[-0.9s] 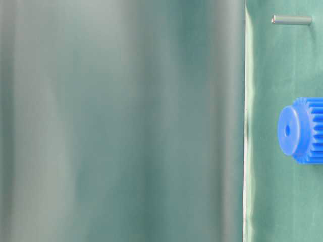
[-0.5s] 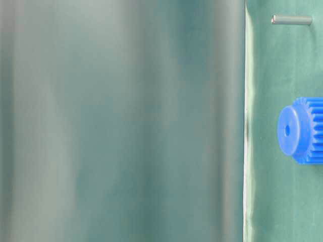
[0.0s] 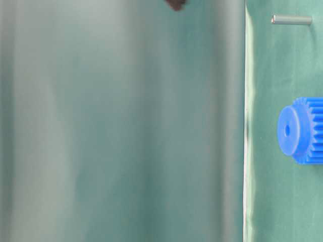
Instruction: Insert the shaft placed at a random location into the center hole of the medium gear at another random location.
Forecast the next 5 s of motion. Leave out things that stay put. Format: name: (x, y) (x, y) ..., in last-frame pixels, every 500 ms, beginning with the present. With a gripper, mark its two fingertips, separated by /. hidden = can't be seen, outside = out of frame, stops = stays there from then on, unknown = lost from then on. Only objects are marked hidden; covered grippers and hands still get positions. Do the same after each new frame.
silver metal shaft: (292, 20) (292, 20) (292, 20) (292, 20) (290, 21) (263, 25) (236, 30) (240, 72) (247, 101) (258, 112) (269, 124)
black two-finger gripper: (178, 9)/(175, 8) (260, 21)/(246, 21) (285, 24)/(267, 23) (277, 27)/(272, 27) (275, 28)/(270, 27) (248, 32)/(244, 31) (221, 37)/(218, 36) (224, 78)/(221, 77) (231, 108)/(228, 106) (242, 120)/(239, 118) (253, 132)/(250, 129)

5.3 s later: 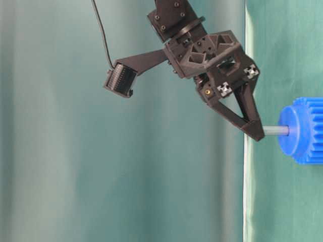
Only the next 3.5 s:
silver metal shaft: (275, 131) (291, 131) (299, 131) stops
black two-finger gripper: (259, 139)/(256, 136) (276, 140)/(272, 137) (283, 140)/(279, 137) (284, 141)/(278, 137) (278, 143)/(265, 134) (242, 111)/(232, 106) (227, 77)/(216, 76) (225, 72)/(215, 71)

